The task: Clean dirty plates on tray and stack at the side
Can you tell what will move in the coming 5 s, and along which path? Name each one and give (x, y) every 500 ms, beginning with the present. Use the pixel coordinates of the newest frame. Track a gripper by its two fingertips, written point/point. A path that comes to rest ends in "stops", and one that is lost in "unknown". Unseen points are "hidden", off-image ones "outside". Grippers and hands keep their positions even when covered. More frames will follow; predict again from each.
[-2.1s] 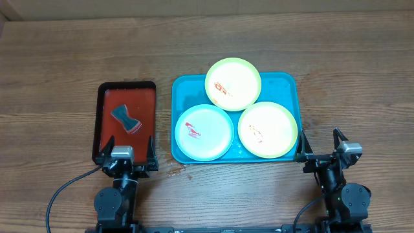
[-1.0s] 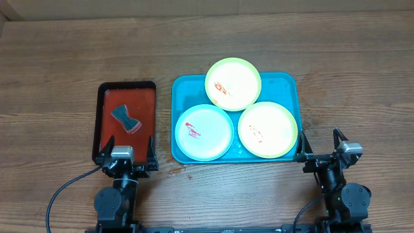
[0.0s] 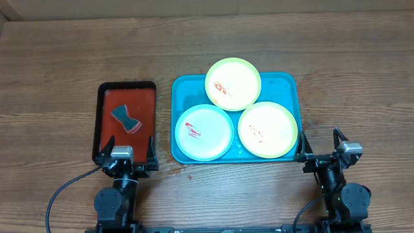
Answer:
left gripper: (113, 136)/(151, 136) (106, 132)/(145, 130) (100, 127)/(139, 124) (112, 124)/(135, 116) (120, 124)/(134, 111) (120, 124)/(134, 112) (119, 125)/(133, 113) (119, 129)/(137, 113) (122, 128)/(136, 115) (125, 127)/(134, 118) (123, 123)/(131, 116)

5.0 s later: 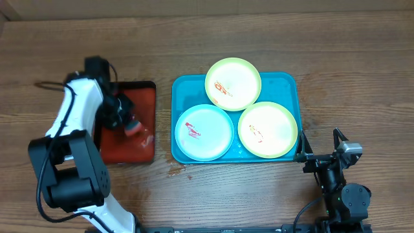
green and pink sponge: (128, 122) (121, 112) (139, 114) (200, 121) (201, 135) stops
left gripper: (124, 124)/(132, 117) (116, 113)/(124, 107) (134, 114)/(142, 110) (195, 121)/(205, 121) (196, 133)/(207, 134) (196, 133)/(207, 133) (196, 127)/(207, 128) stops
right gripper: (302, 131)/(336, 129) (302, 131)/(336, 129) (302, 131)/(336, 129) (302, 131)/(336, 129) (303, 130)/(337, 127) (303, 126)/(339, 118) (289, 119)/(324, 112) (247, 100)/(265, 118) (234, 107)/(241, 118) (226, 112)/(235, 123) (226, 118)/(233, 125)

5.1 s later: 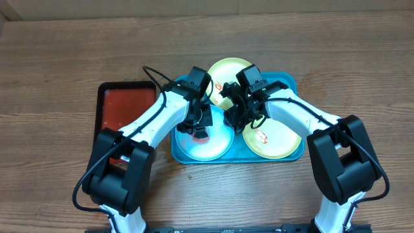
green and pink sponge: (200, 133) (206, 135) (202, 138) (199, 140) (188, 135) (200, 139) (187, 135) (193, 129) (185, 138) (163, 119) (143, 104)
light blue plate: (204, 133) (204, 133) (204, 133) (204, 133) (204, 133) (205, 132) (204, 131) (204, 133) (204, 133) (205, 122) (206, 114)
left gripper: (195, 131)/(205, 131) (201, 133)/(212, 133) (196, 136)/(207, 135) (193, 138)/(203, 136) (183, 132)/(193, 132) (195, 137)/(205, 137) (181, 134)/(191, 133) (188, 126)/(198, 126) (179, 138)/(190, 135) (157, 118)/(168, 116) (137, 103)/(148, 100)
right gripper: (226, 120)/(233, 126) (228, 119)/(234, 124) (228, 119)/(234, 124) (228, 119)/(234, 124) (228, 119)/(234, 124) (228, 119)/(234, 124) (227, 118)/(232, 124) (228, 119)/(233, 124) (228, 119)/(233, 124) (226, 112)/(231, 116) (223, 106)/(228, 110)

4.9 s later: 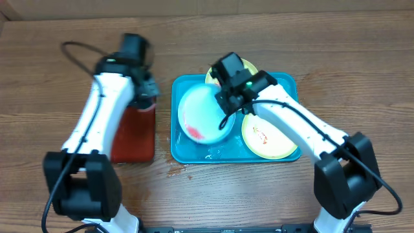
green and pink sponge: (145, 104) (135, 105) (125, 107) (118, 109) (118, 109) (118, 109) (119, 108) (119, 108) (121, 107) (123, 107) (125, 106)
light blue plate: (206, 114) hidden hidden hidden (239, 91) (322, 74) (324, 80) (327, 85) (328, 89) stops
left gripper: (139, 102)/(150, 100) (129, 105)/(139, 101) (120, 107)/(129, 102) (112, 109)/(120, 103) (112, 109)/(120, 103) (112, 109)/(120, 103) (113, 108)/(121, 102) (113, 108)/(122, 102) (115, 107)/(123, 101) (117, 106)/(125, 101) (119, 106)/(127, 100)
right gripper: (224, 106)/(230, 110) (218, 106)/(224, 110) (212, 106)/(218, 109) (213, 102)/(219, 106) (260, 87)/(266, 91) (345, 80)/(349, 84) (322, 70)/(328, 77) (299, 60)/(306, 70) (278, 58)/(286, 69) (262, 66)/(270, 75) (246, 74)/(254, 82)

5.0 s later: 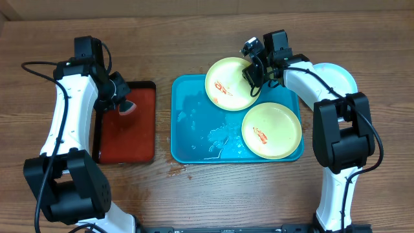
green and pink sponge: (125, 106) (125, 106) (131, 104) (150, 101) (179, 101) (205, 106) (213, 110) (214, 108) (214, 105) (207, 101) (200, 98)
yellow-green plate: (233, 84) (231, 86) (225, 94) (219, 104) (217, 105) (216, 104) stops
left gripper: (119, 106)/(127, 100) (119, 106)/(127, 100) (125, 104)/(133, 99) (144, 101)/(152, 96) (173, 101)/(182, 96) (199, 105)/(208, 101) (207, 109)/(217, 106) (208, 107)/(218, 104) (209, 104)/(218, 101) (201, 99)/(211, 97) (195, 96)/(205, 95)
right gripper: (246, 74)/(254, 82) (249, 77)/(254, 81) (248, 85)/(252, 88) (243, 94)/(248, 96) (238, 95)/(243, 98) stops

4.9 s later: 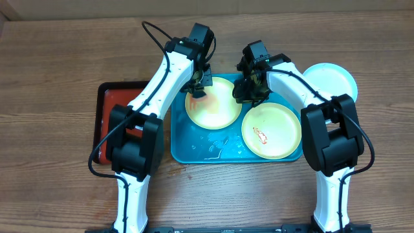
green and pink sponge: (198, 95) (209, 112) (179, 88) (136, 86) (121, 88) stops
yellow-green plate: (213, 103) (214, 104) (216, 103) (210, 89) (213, 69) (217, 84) (279, 54) (302, 70) (324, 85) (328, 88) (328, 88)
left gripper: (193, 93)/(203, 91) (203, 110)/(213, 107) (173, 85)/(184, 85) (130, 84)/(141, 82) (115, 86)/(125, 83) stops
right gripper: (235, 95)/(241, 98) (235, 95)/(241, 98) (237, 95)/(242, 98) (224, 77)/(229, 79) (213, 60)/(219, 57) (219, 70)/(225, 69) (301, 60)/(307, 63) (324, 75)/(329, 76) (346, 89)/(352, 89) (319, 89)/(330, 92) (274, 102)/(282, 106)

